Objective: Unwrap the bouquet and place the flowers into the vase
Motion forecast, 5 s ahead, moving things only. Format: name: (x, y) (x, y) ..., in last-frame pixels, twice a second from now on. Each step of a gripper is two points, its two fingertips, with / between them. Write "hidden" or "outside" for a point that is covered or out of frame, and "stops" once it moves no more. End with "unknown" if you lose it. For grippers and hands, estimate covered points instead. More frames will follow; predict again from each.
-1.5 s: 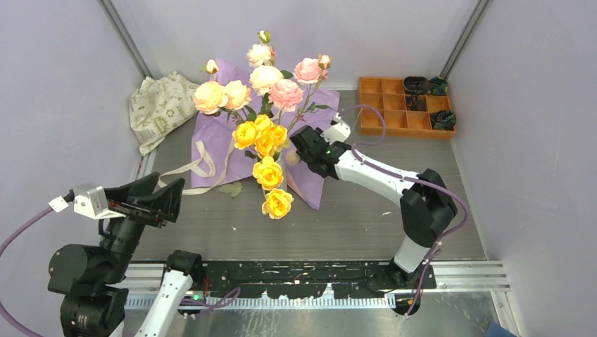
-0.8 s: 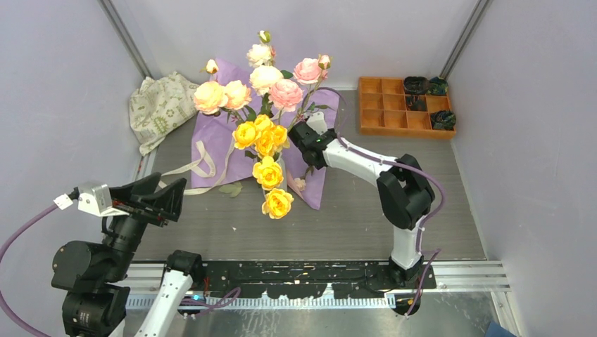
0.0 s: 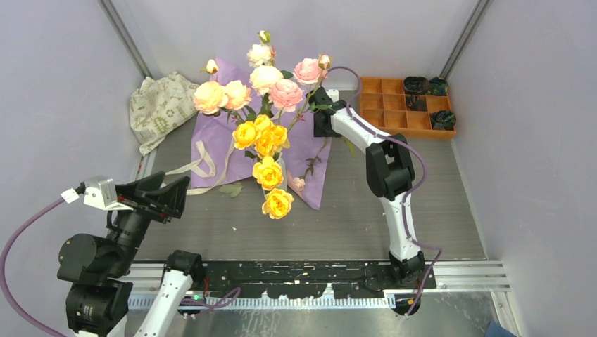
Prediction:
single pale peach rose with long stem: (316, 157) (316, 157) (317, 159) (324, 169) (331, 179) (337, 189) (337, 189) (333, 181) (330, 174) (328, 168) (329, 169)
robot's right gripper: (323, 136)/(335, 136) (327, 141)/(338, 141) (343, 164)/(354, 164) (324, 121)/(335, 122) (336, 140)/(348, 141) (352, 175)/(364, 175) (339, 192)/(353, 189) (329, 197)/(343, 190) (321, 185)/(336, 179) (322, 171)/(336, 167) (329, 164)/(333, 164)

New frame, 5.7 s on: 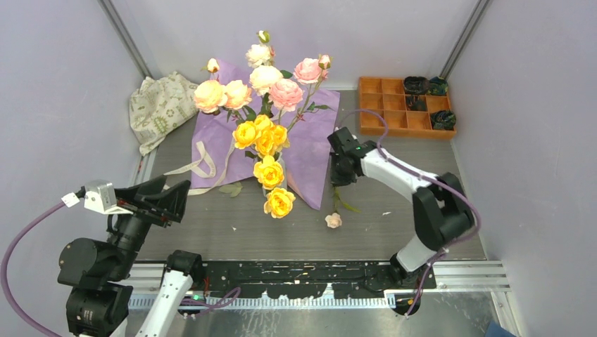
single pale peach rose with long stem: (338, 186) (341, 189) (360, 178) (370, 165) (359, 155) (351, 149) (348, 148) (345, 147) (344, 144) (348, 141) (371, 98)
robot's left gripper: (166, 174)/(187, 178) (168, 174)/(189, 178) (175, 171)/(195, 176) (175, 171)/(195, 177) (176, 173)/(196, 178) (181, 172)/(200, 176) (186, 164)/(205, 168) stops
robot's right gripper: (335, 185)/(335, 185) (333, 190)/(333, 190) (379, 167)/(379, 167) (364, 155)/(364, 155) (351, 137)/(348, 154) (345, 116)/(361, 128) (350, 158)/(369, 157) (345, 153)/(362, 148) (342, 150)/(351, 148) (346, 152)/(346, 152) (348, 85)/(348, 85)

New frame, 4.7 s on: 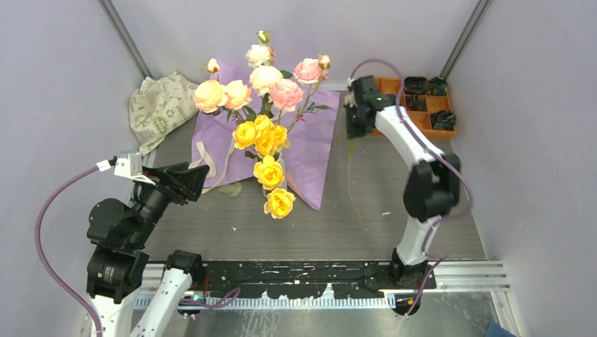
single pale peach rose with long stem: (351, 140) (390, 59) (344, 52) (317, 49) (308, 49) (300, 56) (302, 62) (312, 65) (322, 69) (321, 77) (308, 95)
robot's left gripper: (189, 162)/(207, 163) (182, 163)/(201, 165) (179, 164)/(198, 166) (178, 164)/(198, 166) (178, 165)/(197, 167) (177, 167)/(197, 169) (177, 167)/(197, 169) (176, 167)/(196, 169) (178, 165)/(198, 166) stops
robot's right gripper: (349, 136)/(349, 136) (369, 67)/(369, 67) (314, 59)/(314, 59) (306, 55)/(306, 55) (298, 57)/(298, 57) (290, 66)/(290, 66) (284, 67)/(284, 67) (279, 70)/(279, 70) (311, 71)/(311, 71) (309, 79)/(309, 79) (301, 100)/(301, 100)

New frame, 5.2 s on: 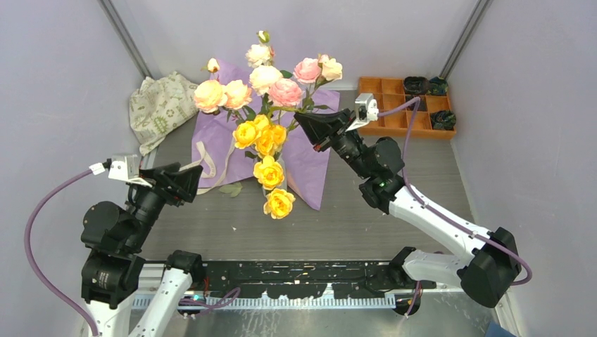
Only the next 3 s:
single pale peach rose with long stem: (301, 105) (290, 118) (282, 139) (286, 142) (290, 142) stops
yellow rose spray: (266, 161) (269, 157) (277, 148) (280, 148) (282, 149) stops
robot's right gripper: (297, 112)/(297, 112) (279, 130)/(279, 130) (270, 146)/(270, 146) (272, 156)/(278, 153) (278, 158)/(292, 151) (328, 156)/(356, 148) (380, 137)/(415, 147)

